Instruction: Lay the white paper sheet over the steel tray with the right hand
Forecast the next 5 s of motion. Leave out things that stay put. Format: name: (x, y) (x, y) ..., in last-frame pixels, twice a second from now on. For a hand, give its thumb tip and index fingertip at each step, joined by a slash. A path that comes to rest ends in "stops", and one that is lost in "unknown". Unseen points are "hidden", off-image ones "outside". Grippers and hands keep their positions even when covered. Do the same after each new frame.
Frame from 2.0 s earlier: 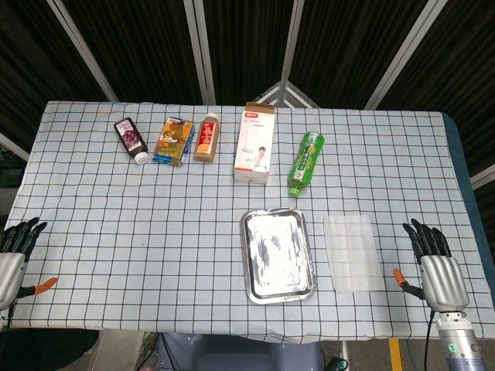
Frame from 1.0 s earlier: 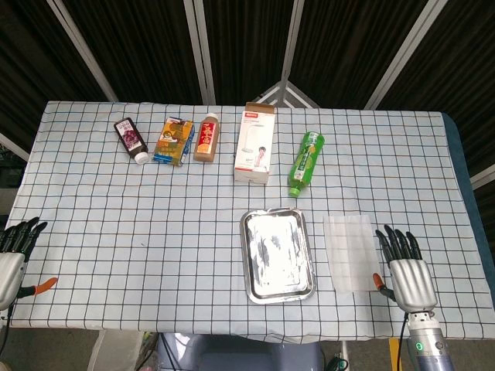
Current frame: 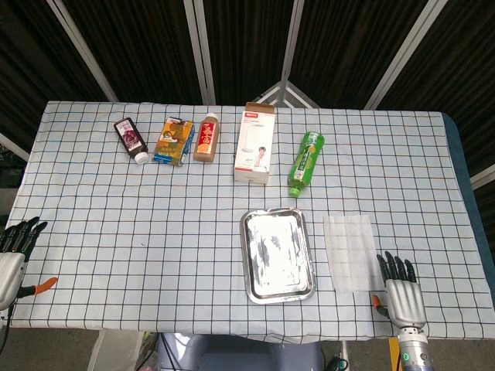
white paper sheet: (353, 253) (353, 253) (350, 248) (348, 247) (346, 243) (343, 239) (332, 247) (306, 266) (289, 269) (286, 268) (282, 262)
right robot hand: (374, 296)/(378, 255) (372, 294)/(375, 254) (371, 285)/(373, 250) (371, 283)/(373, 249) (368, 278)/(367, 254) (362, 271)/(360, 265) (351, 267)/(350, 265) (332, 262)/(329, 260) (316, 261)/(313, 260) (315, 261)/(312, 259) (309, 276)/(306, 274)

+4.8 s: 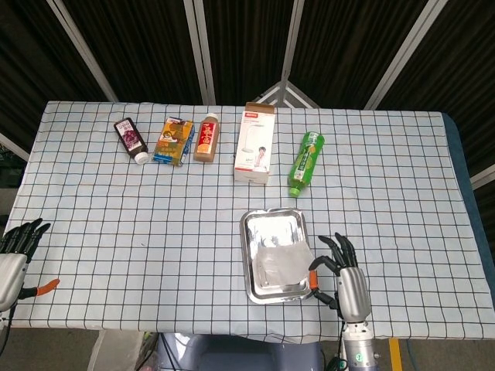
white paper sheet: (283, 264) (280, 259) (279, 257) (277, 256) (276, 257) (277, 256) (281, 254) stops
right robot hand: (312, 271)/(310, 269) (303, 283)/(300, 282) (301, 287)/(299, 286) (293, 289)/(291, 287) (293, 290)/(291, 288) (297, 288)/(294, 286) (301, 287)/(297, 275) (306, 285)/(297, 256) (311, 283)/(297, 254) (308, 289)/(288, 263) (299, 295)/(281, 270)

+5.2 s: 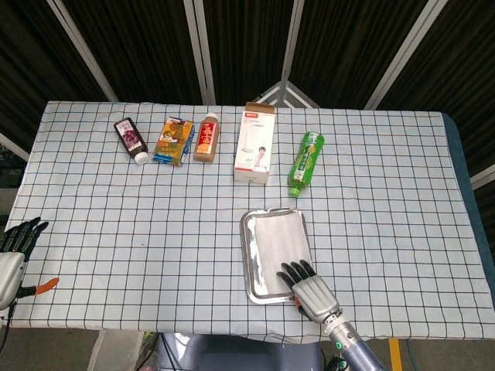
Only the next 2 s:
right robot hand: (296, 297)/(278, 274) (293, 300)/(274, 277) (288, 303)/(270, 281) (288, 289)/(270, 261) (333, 273)/(323, 237)

